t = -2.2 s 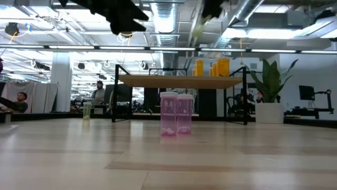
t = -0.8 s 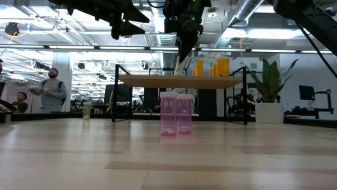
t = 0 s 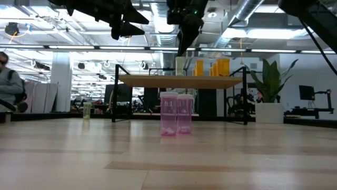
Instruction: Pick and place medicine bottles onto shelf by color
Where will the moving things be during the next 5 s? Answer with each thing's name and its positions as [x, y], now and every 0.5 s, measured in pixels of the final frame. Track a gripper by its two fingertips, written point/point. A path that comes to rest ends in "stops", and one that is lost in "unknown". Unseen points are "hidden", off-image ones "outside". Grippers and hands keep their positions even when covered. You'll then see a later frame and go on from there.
pale green medicine bottle: [180, 66] [180, 66] [180, 66] [180, 67] [180, 68] [179, 69] [178, 70] [178, 70] [178, 71] stops
robot's left gripper: [145, 33]/[149, 23] [163, 46]/[165, 37] [177, 44]/[177, 43] [181, 62]/[181, 62] [185, 68]/[185, 68] [181, 69]/[181, 69] [176, 68]/[176, 68] [176, 69]/[176, 69] [182, 70]/[182, 70] [178, 71]/[178, 71] [174, 71]/[174, 71]
robot's right gripper: [181, 55]/[179, 58] [207, 17]/[204, 22] outside [241, 2]/[241, 4] [237, 5]/[236, 7] [237, 5]/[236, 7] [233, 4]/[233, 6] [233, 4]/[233, 6] [231, 3]/[230, 5] stops

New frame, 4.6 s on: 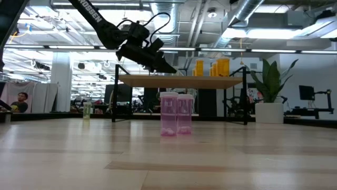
robot's left gripper: [177, 72]/[177, 72] [173, 73]/[173, 73] [172, 75]/[172, 75] [173, 70]/[173, 70] [176, 72]/[176, 72] [179, 69]/[179, 69] [184, 72]/[184, 72] [184, 72]/[184, 72] [184, 72]/[184, 72] [157, 46]/[157, 46] [102, 57]/[102, 57]

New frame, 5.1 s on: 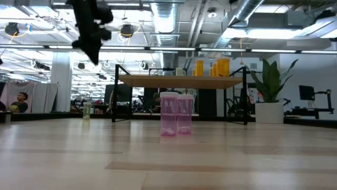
pale green medicine bottle: [87, 111] [87, 111] [87, 111] [87, 111] [87, 111] [87, 111] [87, 111] [86, 111] [86, 111] [86, 111] [86, 104]
robot's left gripper: [96, 64]/[97, 64] [86, 86]/[93, 84] [92, 93]/[86, 91] [92, 97]/[87, 97] [88, 89]/[92, 89] [85, 90]/[98, 89] [79, 101]/[94, 101] [77, 105]/[92, 106] [82, 107]/[93, 107] [83, 107]/[90, 107] [82, 102]/[88, 102]

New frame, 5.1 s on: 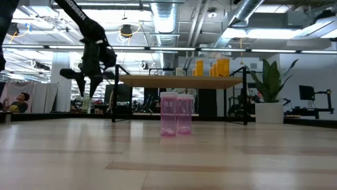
pale green medicine bottle: [86, 102] [105, 62] [134, 42] [158, 50] [150, 63] [144, 65] stops
robot's left gripper: [83, 98]/[89, 98] [100, 59]/[106, 59] [129, 37]/[134, 34] [157, 49]/[161, 45] [150, 60]/[154, 58] [140, 61]/[144, 59] [141, 61]/[144, 59] [141, 62]/[145, 60] [143, 62]/[148, 59] [139, 43]/[146, 40] [128, 24]/[130, 20]
robot's right gripper: [236, 3]/[234, 5] [236, 3]/[234, 5] [236, 3]/[234, 5] [235, 2]/[234, 4] outside/[228, 0] outside outside outside outside outside [212, 3]/[211, 5]

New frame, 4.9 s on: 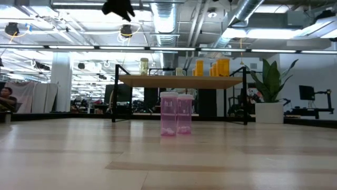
pale green medicine bottle: [144, 67] [144, 67] [144, 67] [144, 67] [146, 67] [152, 68] [158, 68] [162, 70] [168, 74] [173, 75] [176, 75]
robot's left gripper: [132, 20]/[135, 16] [130, 48]/[130, 48] [138, 71]/[138, 71] [139, 68]/[139, 68] [139, 69]/[139, 69] [148, 76]/[148, 76] [154, 70]/[154, 70] [160, 68]/[160, 68] [163, 67]/[163, 67] [172, 59]/[174, 57] [173, 75]/[181, 72]
robot's right gripper: outside/[215, 0] [204, 2]/[204, 5] [205, 4]/[204, 7] [208, 9]/[208, 11] [208, 9]/[208, 11] [209, 9]/[209, 12] [210, 10]/[209, 12] [209, 10]/[209, 12] [210, 10]/[210, 12] [210, 10]/[210, 12] [211, 12]/[211, 14]

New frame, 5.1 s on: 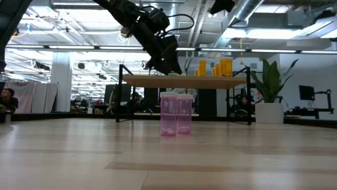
robot's left gripper: [173, 76]/[181, 74] [170, 79]/[175, 78] [170, 79]/[174, 78] [171, 79]/[173, 79] [173, 71]/[175, 70] [168, 17]/[167, 12] outside outside outside outside outside
robot's right gripper: [211, 12]/[211, 14] [212, 13]/[212, 15] [212, 13]/[212, 15] [212, 13]/[212, 15] [212, 13]/[212, 15] [198, 2]/[198, 4] outside outside stops

